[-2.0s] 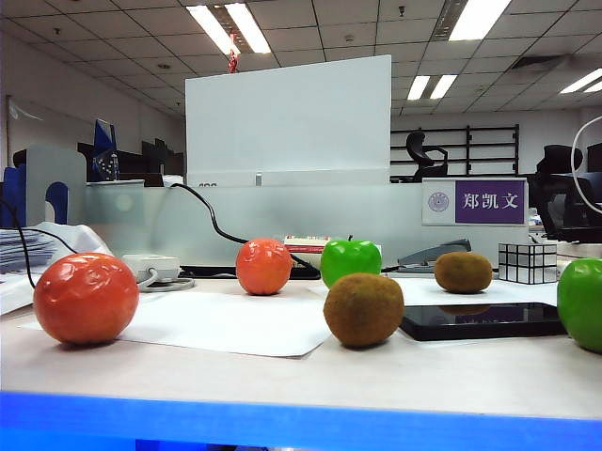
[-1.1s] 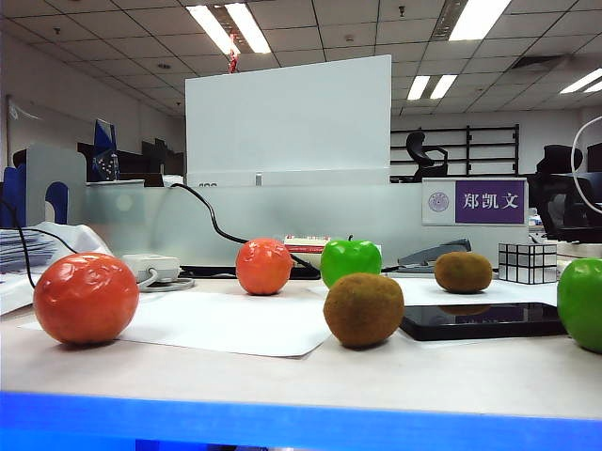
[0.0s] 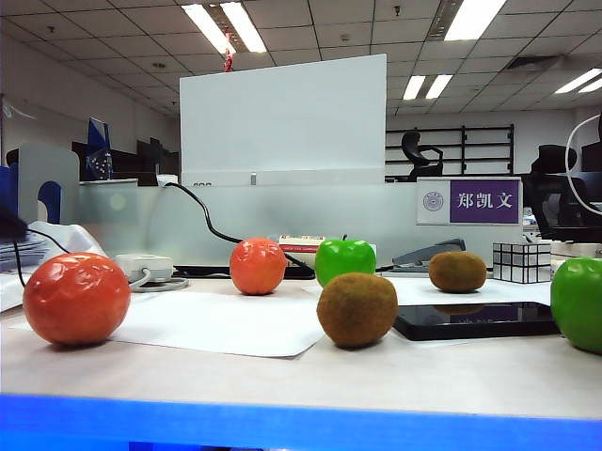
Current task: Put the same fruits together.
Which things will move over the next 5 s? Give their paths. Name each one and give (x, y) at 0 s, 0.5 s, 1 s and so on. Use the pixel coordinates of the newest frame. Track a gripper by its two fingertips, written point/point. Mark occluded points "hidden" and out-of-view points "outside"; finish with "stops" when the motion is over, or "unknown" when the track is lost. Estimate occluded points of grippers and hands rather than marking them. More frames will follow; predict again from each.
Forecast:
red tomato: (77, 299) (82, 299) (83, 299) (93, 298) (128, 284) (172, 274) (199, 267) (201, 270) (197, 272) stops
robot's left gripper: outside/(16, 229) outside/(61, 263) (61, 255)/(125, 267) (85, 284)/(146, 297) (96, 278)/(146, 289) (173, 252)/(215, 264) (197, 254)/(236, 267) (200, 260)/(238, 275) (190, 257)/(237, 278) (206, 218)/(255, 226) (263, 146)/(311, 140)

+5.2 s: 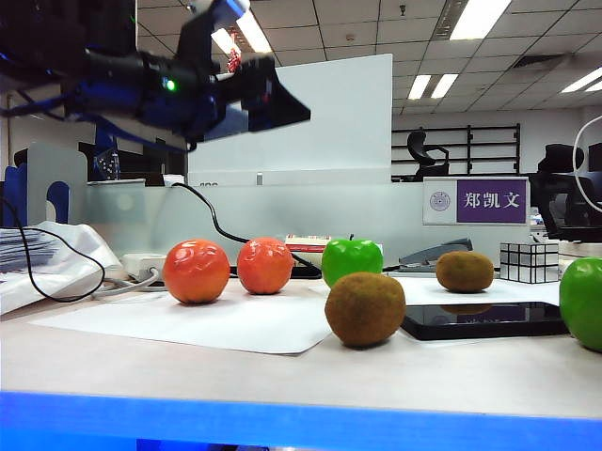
green apple: (596, 305) (596, 305) (596, 305) (592, 304) (573, 300) (560, 296) (559, 280) (525, 263) (467, 253) (409, 244) (365, 258)
black smartphone: (484, 319) (484, 319) (484, 319) (484, 319) (476, 318) (469, 318) stops
robot's left gripper: (266, 121)/(313, 112) (255, 63)/(303, 45) (258, 73)/(305, 56) (258, 72)/(305, 58) (258, 71)/(305, 58) (258, 71)/(305, 58) (258, 71)/(305, 58) (258, 76)/(305, 63) stops
robot's right gripper: outside (595, 137)/outside (593, 250)/outside (580, 283)/outside (537, 285)/outside (539, 289)/outside (537, 284)/outside (510, 183)/(571, 195) (411, 199)/(457, 209) (368, 227)/(410, 236) (348, 253)/(389, 261)

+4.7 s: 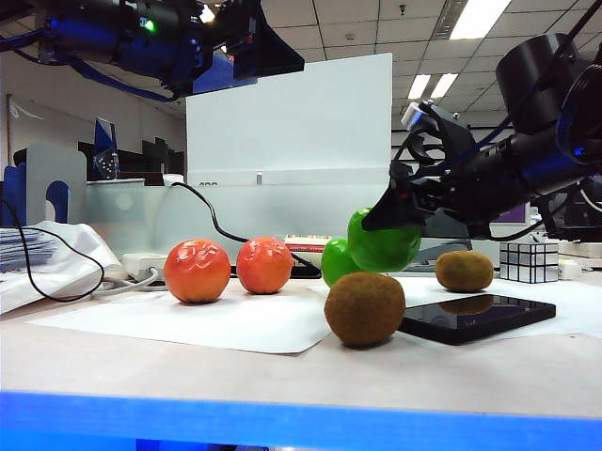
green apple: (384, 240) (351, 272) stops
brown kiwi: (363, 310) (363, 310) (363, 310) (363, 310) (363, 310) (363, 310) (363, 310) (363, 310) (358, 310) (350, 309) (342, 306)
robot's left gripper: (258, 77)/(305, 64) (258, 77)/(305, 64) (258, 78)/(305, 66) (258, 78)/(304, 66) (258, 79)/(304, 67) (245, 146)/(292, 144) (264, 199)/(300, 188) (261, 211)/(296, 201) (262, 217)/(295, 205) (258, 229)/(291, 217) (256, 234)/(288, 223)
robot's right gripper: (365, 229)/(407, 238) (333, 263)/(374, 272) (334, 260)/(376, 266) (328, 260)/(380, 268) (329, 258)/(379, 267) (333, 198)/(384, 213) (345, 166)/(401, 193) (321, 208)/(386, 238) (333, 287)/(400, 302) (324, 311)/(392, 324) (303, 288)/(368, 302)

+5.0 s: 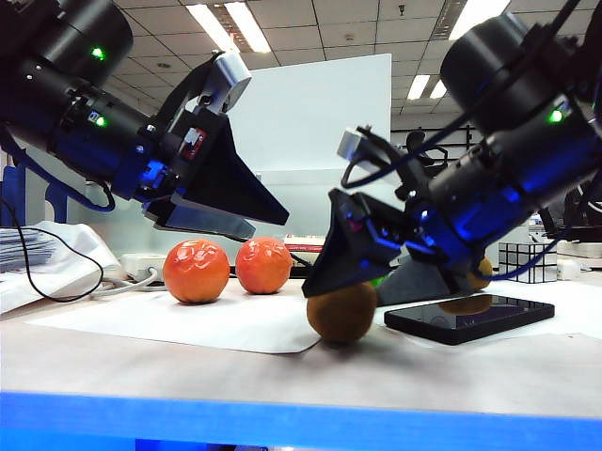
brown kiwi: (341, 305) (341, 312) (335, 295) (349, 234) (486, 192) (510, 217) (523, 247) (533, 273) stops
robot's left gripper: (256, 234)/(288, 223) (256, 234)/(288, 223) (256, 234)/(288, 223) (256, 236)/(288, 225) (258, 225)/(290, 217) (259, 226)/(292, 215) (259, 226)/(292, 214) (260, 224)/(292, 213) (260, 224)/(292, 213) (259, 224)/(292, 213) (262, 149)/(297, 119)
robot's right gripper: (302, 291)/(367, 305) (313, 289)/(346, 296) (321, 314)/(355, 320) (334, 232)/(365, 235) (477, 191)/(510, 184) (501, 220)/(533, 215) (510, 258)/(542, 252) (518, 282)/(551, 276) (500, 288)/(564, 278) (503, 232)/(571, 222) (526, 9)/(600, 17)

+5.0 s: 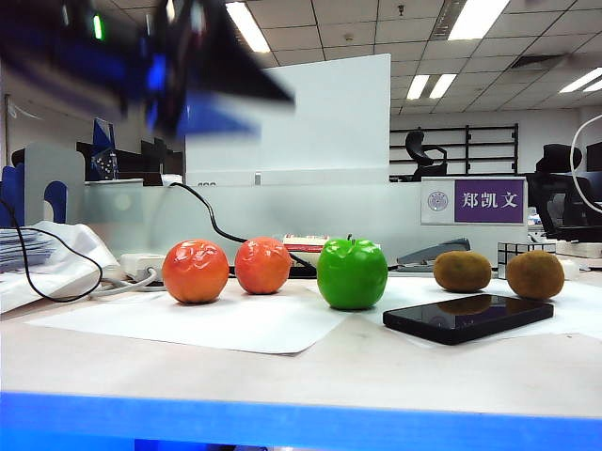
robot's left gripper: (262, 134)/(295, 104) outside outside outside outside outside outside outside outside outside outside

